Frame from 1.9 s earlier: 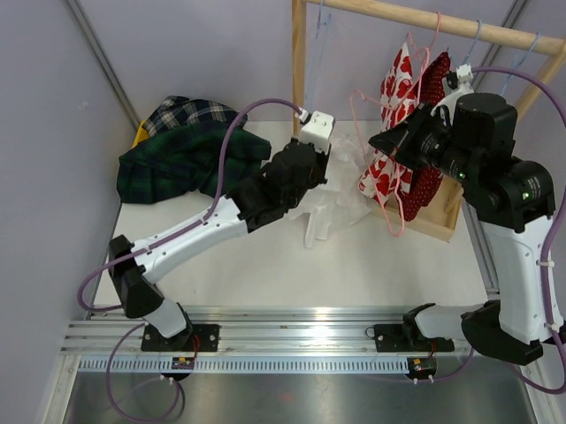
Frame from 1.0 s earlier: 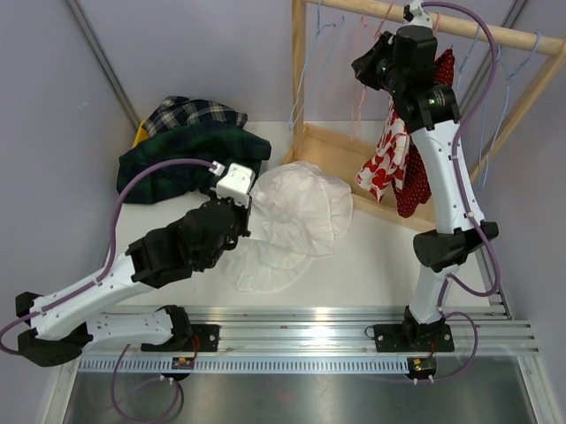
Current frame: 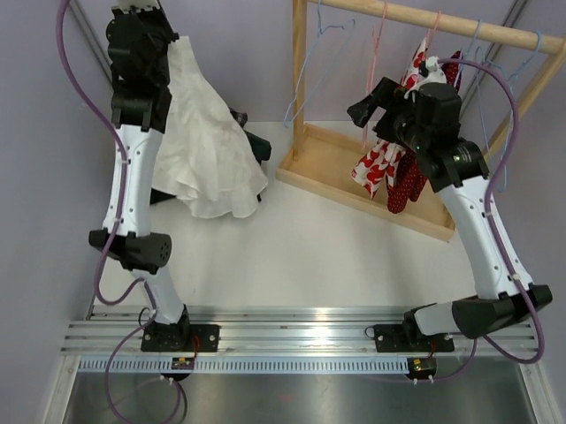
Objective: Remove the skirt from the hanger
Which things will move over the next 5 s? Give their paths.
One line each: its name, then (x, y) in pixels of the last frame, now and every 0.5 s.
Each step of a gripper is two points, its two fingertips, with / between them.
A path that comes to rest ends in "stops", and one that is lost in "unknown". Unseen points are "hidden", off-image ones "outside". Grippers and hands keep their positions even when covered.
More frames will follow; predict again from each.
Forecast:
white ruffled skirt: (207, 146) (196, 155) stops
white skirt with red flowers: (394, 135) (390, 139) (390, 137) (391, 137) (385, 135) (386, 146) (388, 173) (369, 208) (329, 273) (309, 278) (252, 211)
pink wire hanger: (414, 88) (411, 90) (412, 88) (412, 88) (413, 83) (421, 82) (424, 90) (419, 83) (408, 72) (406, 76) (408, 79)
robot's left gripper: (152, 2)/(153, 2) (202, 109)/(227, 99) (177, 110)/(211, 101) (197, 171)/(229, 167) (253, 159)/(287, 173) (338, 174)/(358, 199) (385, 198)/(385, 198) (319, 298)/(319, 298) (297, 296)/(297, 296) (291, 270)/(291, 270) (226, 115)/(226, 115)
robot's right gripper: (351, 110)/(379, 122) (372, 111)/(401, 115) (385, 88)/(420, 103) (398, 109)/(406, 112) (397, 108)/(397, 108) (415, 121)/(415, 121) (410, 139)/(410, 139) (410, 104)/(410, 104) (397, 85)/(397, 85) (392, 104)/(392, 104) (386, 96)/(417, 112)

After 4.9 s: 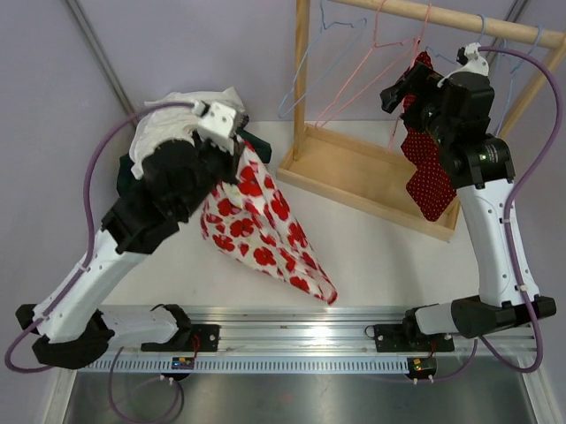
white skirt with red flowers: (261, 225) (193, 116) (184, 122) stops
dark red polka-dot skirt: (428, 141) (424, 133) (428, 137) (429, 135) (426, 137) (429, 140) (438, 151) (424, 156) (410, 159) (410, 164) (407, 167)
pink wire hanger: (409, 79) (408, 78) (408, 78) (408, 78) (407, 78) (408, 78) (407, 78) (405, 83) (406, 83) (401, 83) (395, 82)
blue wire hanger: (460, 90) (460, 88) (461, 88) (461, 90) (461, 90) (463, 90) (475, 92) (469, 97) (462, 101) (461, 105) (459, 106)
robot's left gripper: (243, 144)/(243, 144) (174, 31)/(174, 31) (192, 131)/(216, 122) (142, 124)/(177, 119) (166, 192)/(197, 190) (170, 195)/(201, 193) (223, 181)/(252, 194) (364, 203)/(379, 237) (404, 202)/(420, 231) (413, 215)/(418, 225) (411, 226)/(411, 227)
robot's right gripper: (385, 94)/(415, 110) (392, 126)/(421, 139) (403, 125)/(435, 136) (428, 76)/(467, 94) (431, 101)/(469, 118) (457, 122)/(458, 123) (453, 116)/(453, 116) (451, 125)/(451, 125) (441, 138)/(441, 138) stops

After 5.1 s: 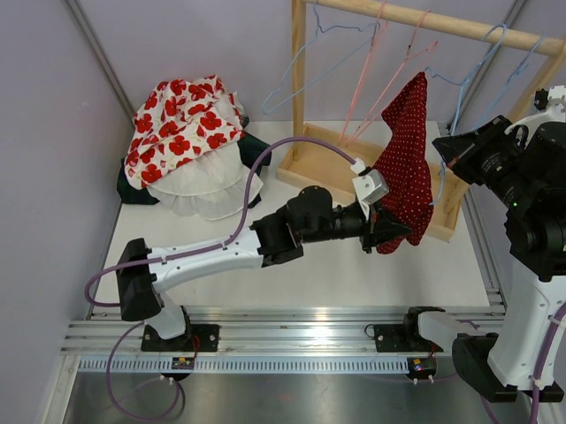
dark red polka-dot skirt: (406, 168) (374, 230) (351, 275) (319, 264) (196, 132) (180, 131) stops
pink wire hanger: (363, 73) (367, 76) (370, 70) stops
pink wire hanger: (394, 81) (403, 84) (407, 78) (406, 76) stops
blue wire hanger: (459, 106) (458, 83) (453, 75) (453, 86) (450, 85) (454, 82) (446, 80) (453, 85) (445, 80) (449, 80) (452, 83)
robot's left gripper: (411, 230)/(411, 230) (346, 336)/(346, 336) (314, 328)/(314, 328) (281, 224)/(281, 224) (184, 27)/(184, 27) (207, 128)/(231, 119) (152, 95)/(189, 88) (172, 222)/(203, 221) (169, 226)/(201, 225) (157, 228)/(190, 220) (165, 223)/(197, 220)
robot's right gripper: (439, 142)/(439, 142) (448, 107)/(448, 107) (443, 85)/(443, 85) (430, 105)/(446, 117) (424, 113)/(455, 133) (419, 127)/(448, 144) (401, 156)/(425, 163) (379, 198)/(396, 205) (379, 194)/(395, 202) (380, 194)/(399, 201) (379, 203)/(400, 204)

